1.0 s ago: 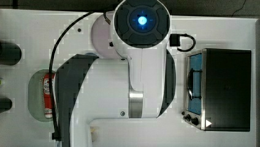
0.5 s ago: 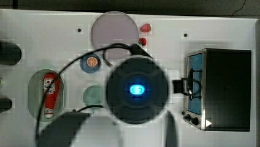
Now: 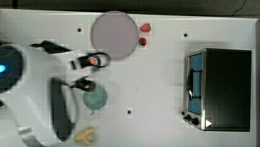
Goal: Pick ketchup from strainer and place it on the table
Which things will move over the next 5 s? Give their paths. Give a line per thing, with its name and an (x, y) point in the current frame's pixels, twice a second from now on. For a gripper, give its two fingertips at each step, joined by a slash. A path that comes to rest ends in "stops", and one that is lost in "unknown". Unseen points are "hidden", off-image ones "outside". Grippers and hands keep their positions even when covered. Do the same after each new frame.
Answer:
red ketchup bottle: hidden (50, 94) (50, 94) (50, 94) (52, 94) (52, 93) (56, 91) (50, 82) hidden hidden hidden
green oval strainer: hidden (46, 95) (46, 95) (46, 95) (48, 95) (48, 95) (50, 98) stops
gripper: (87, 85)/(63, 75) (47, 94)/(24, 93) (45, 93)/(23, 94) (57, 100)/(38, 99) (62, 96)/(46, 94) (57, 94)/(45, 93) (60, 98)/(47, 96) (55, 78)/(38, 74) (113, 66)/(100, 59) (154, 83)/(144, 74) (145, 89)/(135, 82)

